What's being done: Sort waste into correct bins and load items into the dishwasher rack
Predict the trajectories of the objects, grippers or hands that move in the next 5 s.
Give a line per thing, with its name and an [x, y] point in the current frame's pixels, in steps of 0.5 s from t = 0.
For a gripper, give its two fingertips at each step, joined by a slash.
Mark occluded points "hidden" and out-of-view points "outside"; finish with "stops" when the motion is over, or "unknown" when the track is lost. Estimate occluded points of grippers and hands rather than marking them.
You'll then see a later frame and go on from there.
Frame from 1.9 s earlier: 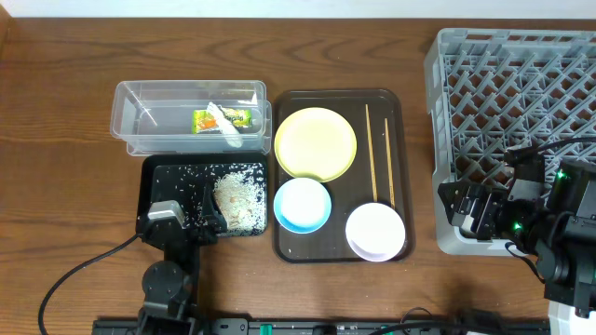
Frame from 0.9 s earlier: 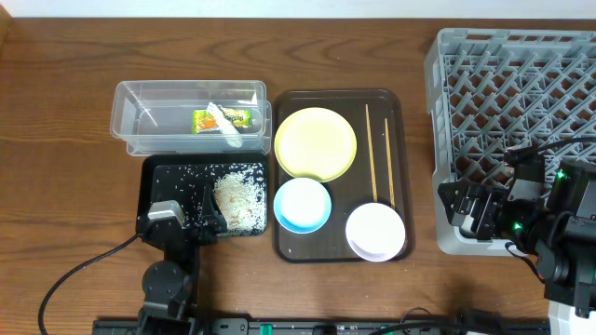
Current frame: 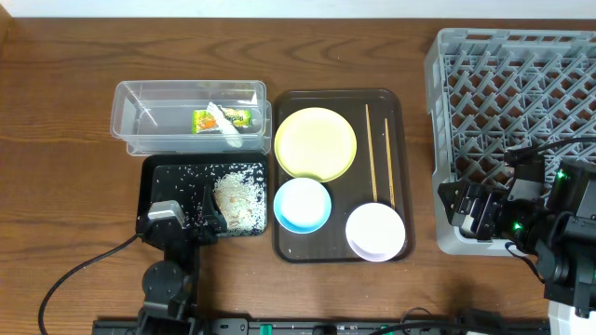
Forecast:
robot's left gripper: [162, 192]/[208, 186] [162, 192]/[208, 186] [185, 189]/[230, 192] [217, 186]/[254, 201] [241, 171]/[276, 181] [269, 184]/[296, 181] [259, 218]/[297, 219] [203, 197]/[252, 196] [198, 199]/[247, 197] stops
robot's right gripper: [441, 188]/[486, 196] [441, 188]/[486, 196] [441, 182]/[481, 198] [409, 195]/[452, 183] [377, 195]/[424, 183] [368, 199]/[412, 198] [378, 231]/[422, 232] [378, 227]/[415, 231] [370, 208]/[405, 209] [363, 173]/[391, 174] [370, 175]/[385, 175]

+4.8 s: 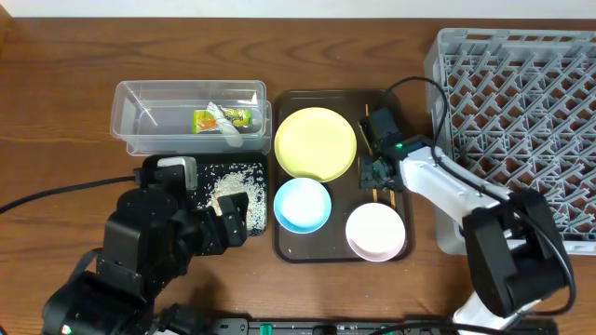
wooden chopstick 1: [371, 153] [377, 144] [400, 131] [459, 110] [473, 117] [456, 148] stops
wooden chopstick 2: [389, 164] [391, 166] [393, 167] [393, 167] [393, 167] [393, 167] [393, 167] [392, 167] [391, 168] [442, 144] [475, 129]
robot's right gripper: [367, 177]/[388, 178] [377, 174]/[377, 174] [396, 153]/[396, 153] [476, 136]/[476, 136] [471, 139]/[471, 139] [431, 129]/[450, 128] [390, 155]/[406, 155] [386, 164]/[396, 163] [390, 170]/[390, 170] [479, 115]/[479, 115] [467, 121]/[485, 122]

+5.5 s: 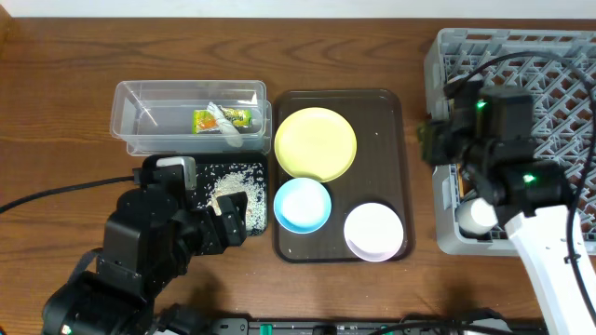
pale pink bowl: [373, 232] [373, 232] [373, 232] [373, 232] [373, 231] [388, 210] [461, 140] [483, 136] [506, 132] [520, 129] hidden
robot's right gripper: [420, 125]/[445, 123] [358, 165]/[400, 154] [371, 186]/[404, 180] [397, 217]/[417, 217] [396, 234]/[405, 235] [403, 214]/[403, 214] [523, 149]/[523, 149] [588, 144]/[588, 144] [572, 138]/[572, 138] [533, 131]/[534, 131] [495, 133]/[518, 131]

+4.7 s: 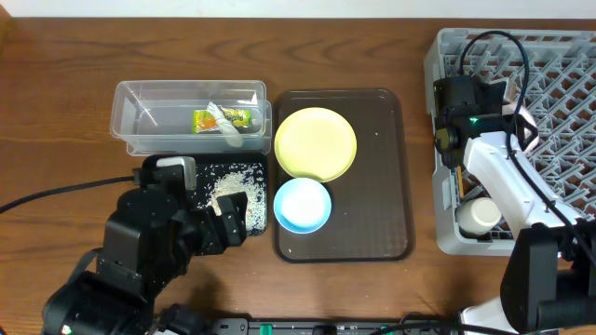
pale pink bowl: [511, 130] hidden [482, 157] stops
light blue bowl: [302, 206] [302, 206] [302, 206] [340, 187] [379, 168] hidden hidden hidden hidden [542, 156] [542, 156]
robot's right gripper: [520, 134]/[535, 133] [470, 137]/[494, 136] [340, 191]/[358, 187] [336, 216]/[336, 216] [413, 172]/[413, 172] [593, 156]/[593, 156] outside outside [584, 147]/[585, 147] [514, 122]/[534, 119] [428, 140]/[448, 134]

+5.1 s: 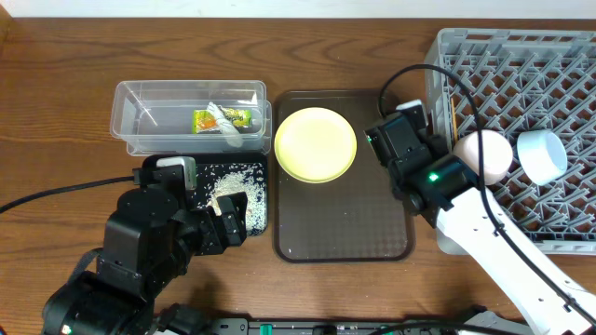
robot's right gripper: [415, 151]/[433, 147] [445, 147]/[445, 147] [583, 158]/[583, 158] [566, 157]/[566, 157] [540, 167]/[540, 167] [568, 142]/[568, 142] [542, 172]/[542, 172] [552, 148]/[552, 148] [556, 155]/[556, 155] [543, 146]/[543, 146] [532, 137]/[533, 138]

